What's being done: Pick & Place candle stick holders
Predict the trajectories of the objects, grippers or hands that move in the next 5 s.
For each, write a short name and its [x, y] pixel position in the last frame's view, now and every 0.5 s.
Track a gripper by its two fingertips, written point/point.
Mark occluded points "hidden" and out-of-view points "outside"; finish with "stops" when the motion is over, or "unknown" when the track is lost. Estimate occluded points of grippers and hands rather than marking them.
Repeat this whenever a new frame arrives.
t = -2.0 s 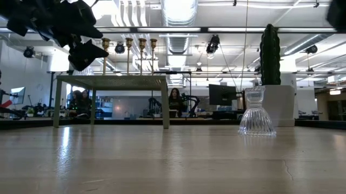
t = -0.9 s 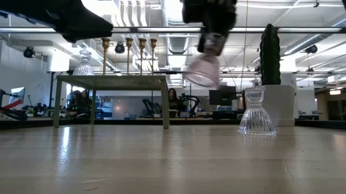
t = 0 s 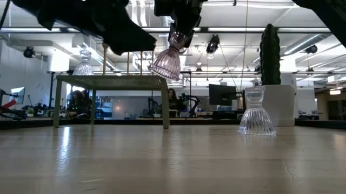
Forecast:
pink ribbed glass candle holder: [169, 57] [169, 59] [169, 58] [170, 59] [169, 57] [163, 50] [157, 43] [140, 41] [123, 40] [120, 47] [121, 58]
robot's left gripper: [154, 48]/[155, 41] [174, 55]/[177, 50] [177, 55]/[180, 49] [177, 54]/[179, 50] [177, 54]/[178, 51] [176, 54]/[178, 52] [163, 37]/[165, 34] [139, 21]/[143, 19] [122, 28]/[127, 27] [117, 49]/[123, 48] [117, 60]/[123, 59]
robot's right gripper: [178, 45]/[178, 46] [178, 46]/[178, 47] [178, 45]/[178, 46] [178, 45]/[178, 46] [180, 41]/[177, 49] [191, 33]/[189, 43] [226, 9]/[224, 21] [270, 28]/[267, 39] [292, 49]/[289, 59] [291, 61]/[289, 68] [288, 60]/[287, 67]

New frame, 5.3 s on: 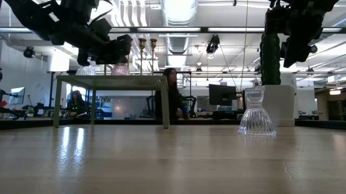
robot's left gripper: [120, 61]/[125, 60] [120, 62]/[125, 61] [120, 60]/[129, 58] [120, 54]/[131, 52] [109, 21]/[120, 18] [128, 25]/[135, 18] [146, 51]/[154, 48] [155, 57]/[160, 56] [152, 59]/[152, 59] [147, 60]/[147, 60] [142, 61]/[142, 61]
robot's right gripper: [288, 60]/[286, 67] [287, 60]/[285, 67] [288, 60]/[286, 66] [288, 60]/[286, 66] [288, 61]/[286, 67] [283, 59]/[281, 64] [280, 58]/[278, 63] stops

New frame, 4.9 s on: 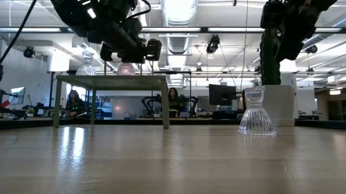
clear ribbed glass candle holder: [256, 112] [256, 112] [256, 112] [256, 112] [256, 112] [256, 112] [256, 112] [256, 112] [254, 98] [252, 84] [235, 64]
robot's left gripper: [143, 61]/[143, 61] [138, 62]/[138, 62] [135, 63]/[135, 63] [139, 59]/[139, 59] [160, 14]/[160, 14] outside outside outside outside [135, 19]/[133, 6] [167, 38]/[169, 31]
robot's right gripper: [278, 58]/[277, 61] [279, 57]/[277, 61] [279, 57]/[277, 61] [278, 57]/[277, 61] [266, 51]/[265, 55] [261, 63]/[259, 68] [259, 80]/[256, 87] [255, 84]/[253, 90] [256, 98]/[253, 102] [257, 83]/[257, 84] [231, 35]/[231, 35]

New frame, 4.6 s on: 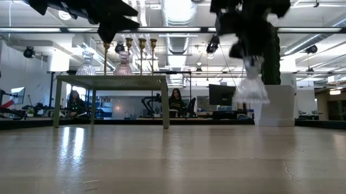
clear ribbed glass candle holder: [252, 81] [231, 60] [213, 41] [206, 33] [205, 32] [205, 32] [203, 34] [187, 35] [171, 46] [160, 61] [155, 63]
robot's left gripper: [139, 25]/[137, 14] [176, 36]/[179, 31] [199, 34]/[204, 30] [205, 29]/[210, 22] [210, 30]/[213, 22] [210, 29]/[213, 23] [209, 29]/[212, 24] [197, 29]/[202, 25] [161, 37]/[168, 36] [159, 55]/[166, 55] [152, 59]/[159, 59]
robot's right gripper: [252, 71]/[251, 72] [231, 36]/[230, 36] [214, 27]/[214, 28] [210, 21]/[209, 22] [208, 19]/[208, 20] [208, 19]/[208, 20] [211, 11]/[206, 21] outside/[238, 6] [271, 6]/[265, 18] [281, 18]/[274, 30] [282, 19]/[274, 30]

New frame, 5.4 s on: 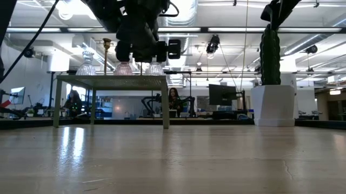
robot's left gripper: [152, 61]/[159, 61] [150, 63]/[157, 63] [149, 63]/[159, 64] [149, 59]/[159, 60] [148, 58]/[160, 58] [146, 57]/[160, 57] [144, 41]/[159, 41] outside outside outside [71, 19]/[71, 19]
robot's right gripper: [282, 19]/[274, 30] [283, 19]/[276, 30] [284, 19]/[276, 30] [283, 19]/[276, 30] [284, 19]/[276, 30] [284, 19]/[276, 30] [285, 19]/[277, 30] [279, 18]/[271, 29] [260, 12]/[255, 23] [227, 16]/[225, 22] [222, 27]/[222, 28]

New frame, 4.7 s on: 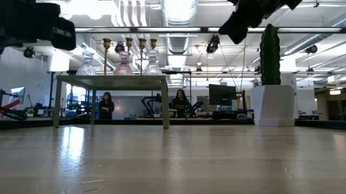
robot's left gripper: [60, 8]/[60, 8] [79, 28]/[79, 28] [84, 39]/[84, 39] [91, 57]/[91, 57] [98, 63]/[97, 62] [97, 60]/[96, 59] [90, 36]/[89, 34] [87, 27]/[85, 26] [89, 33]/[88, 32] [82, 46]/[81, 45] [79, 46]/[78, 44]
robot's right gripper: [220, 30]/[220, 31] [230, 20]/[230, 20] [250, 24]/[250, 24] [257, 38]/[257, 38] [255, 48]/[255, 48] [256, 47]/[256, 47] [273, 17]/[273, 17] [280, 9]/[280, 9] [275, 25]/[275, 25] [273, 41]/[273, 41] [273, 41]/[273, 41]

